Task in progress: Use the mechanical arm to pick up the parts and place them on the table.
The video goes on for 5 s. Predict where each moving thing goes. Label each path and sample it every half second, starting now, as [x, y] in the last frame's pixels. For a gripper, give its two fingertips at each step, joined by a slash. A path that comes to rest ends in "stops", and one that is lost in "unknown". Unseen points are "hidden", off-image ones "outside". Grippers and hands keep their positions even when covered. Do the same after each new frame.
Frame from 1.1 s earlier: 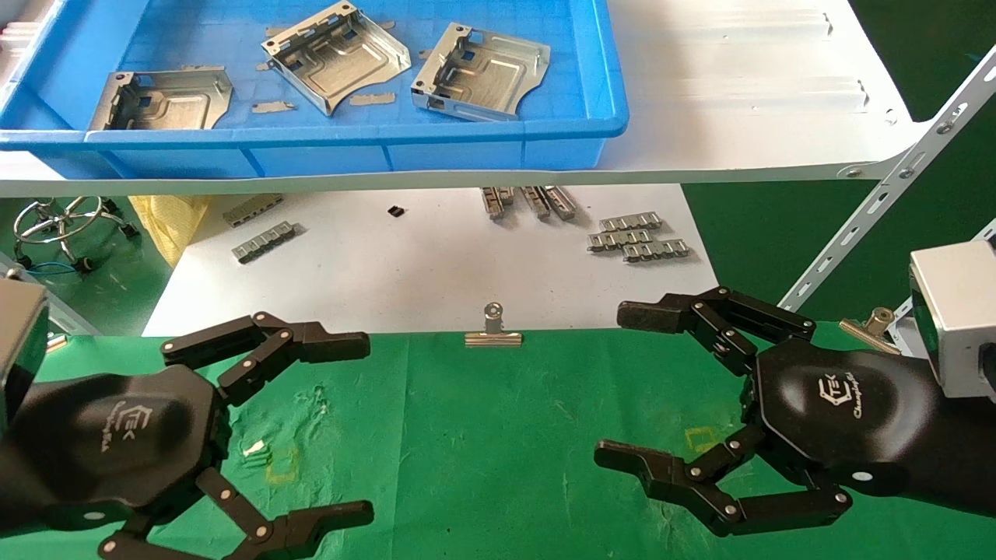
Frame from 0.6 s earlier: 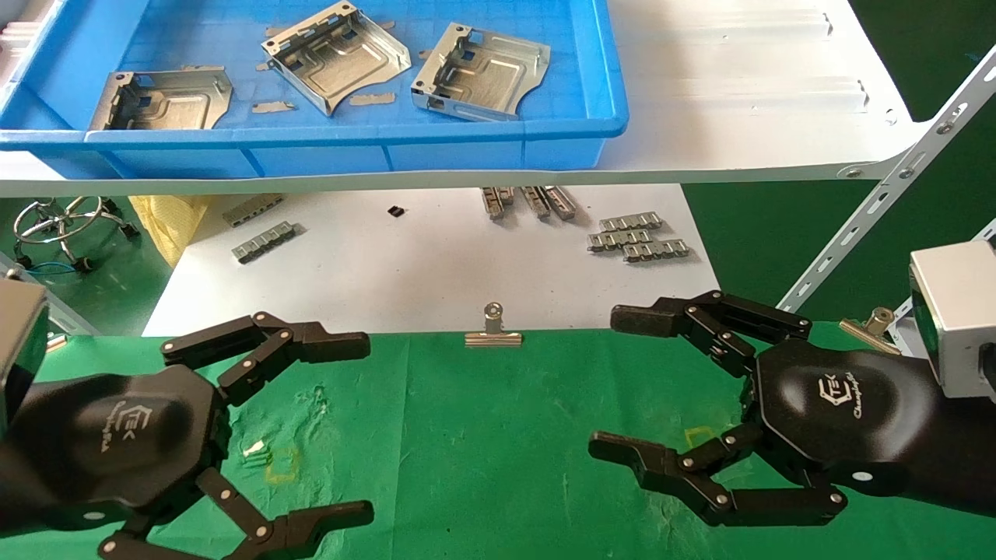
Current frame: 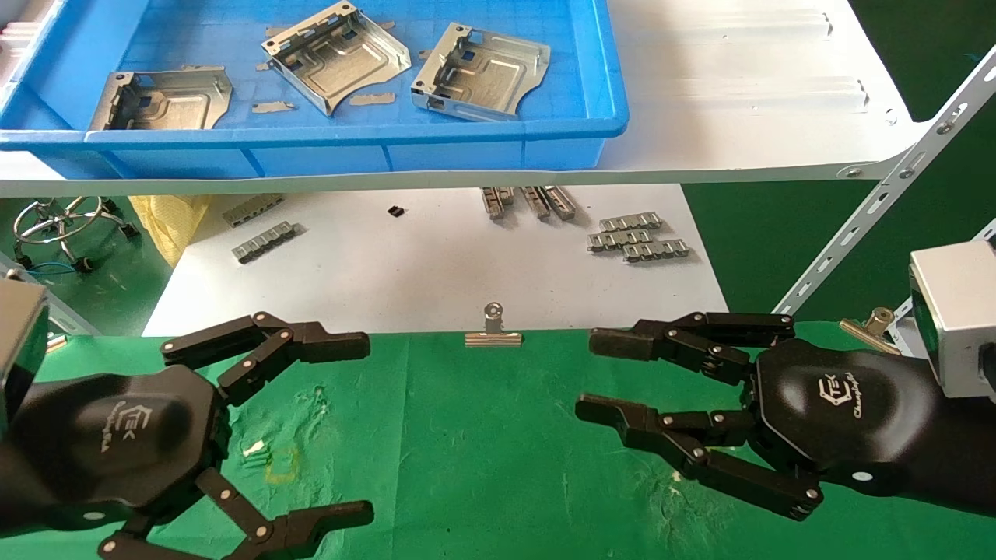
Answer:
stamped metal bracket: [336, 58] [336, 58] [336, 58] [336, 58] [336, 58] [336, 58] [338, 45] [348, 5] [383, 86] [338, 261] [294, 437]
robot's left gripper: [368, 491]/[364, 353] [372, 445]/[364, 310] [381, 155]/[349, 55] [362, 21]/outside [343, 42]/outside [327, 36]/[289, 0] [315, 14]/outside outside [355, 30]/[351, 15] [311, 290]/[310, 278] [290, 419]/[291, 410]
robot's right gripper: [587, 409]/[596, 332] [583, 380]/[585, 356] [583, 371]/[584, 364] [583, 371]/[584, 364] [583, 374]/[584, 361] [584, 396]/[590, 342] [596, 430]/[607, 319] [605, 446]/[616, 310] stops

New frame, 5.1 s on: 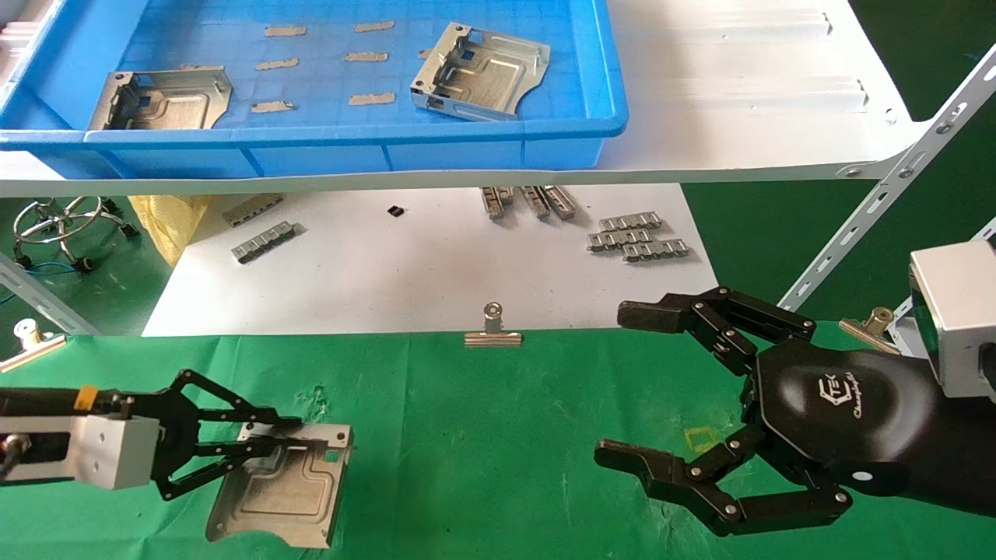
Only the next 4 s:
stamped metal bracket: [282, 484] [275, 458] stops
robot's left gripper: [289, 425]/[290, 415] [282, 417]/[283, 405] [284, 405]/[279, 372] [281, 410]/[269, 352] [307, 413]/[292, 336] [334, 413]/[319, 326] [353, 429]/[341, 326] [366, 480]/[361, 348] [368, 503]/[366, 360]

